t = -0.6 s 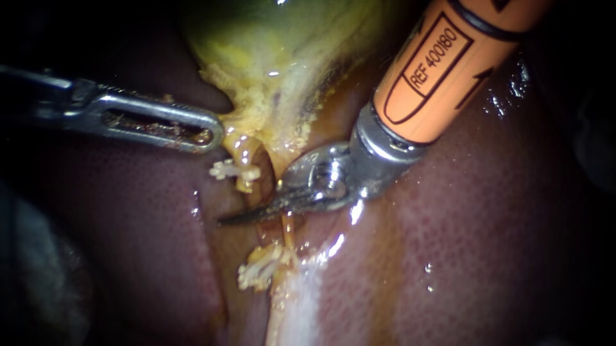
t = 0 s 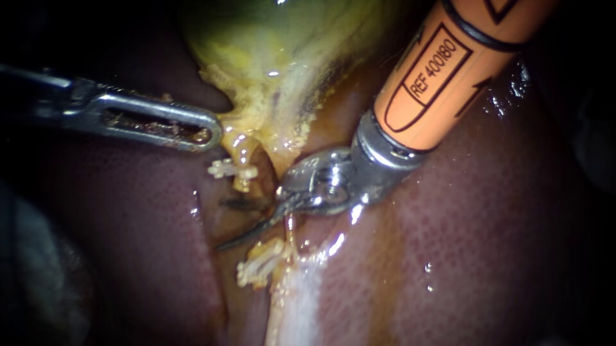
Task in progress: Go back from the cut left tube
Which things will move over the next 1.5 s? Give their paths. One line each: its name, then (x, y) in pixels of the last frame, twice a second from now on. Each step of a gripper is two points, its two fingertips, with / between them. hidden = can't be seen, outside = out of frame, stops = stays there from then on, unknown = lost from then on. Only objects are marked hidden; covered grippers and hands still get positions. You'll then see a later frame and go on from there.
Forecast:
right gripper: (220, 203)/(215, 250) (243, 207)/(244, 259) (320, 194)/(327, 255) (382, 175)/(386, 237)

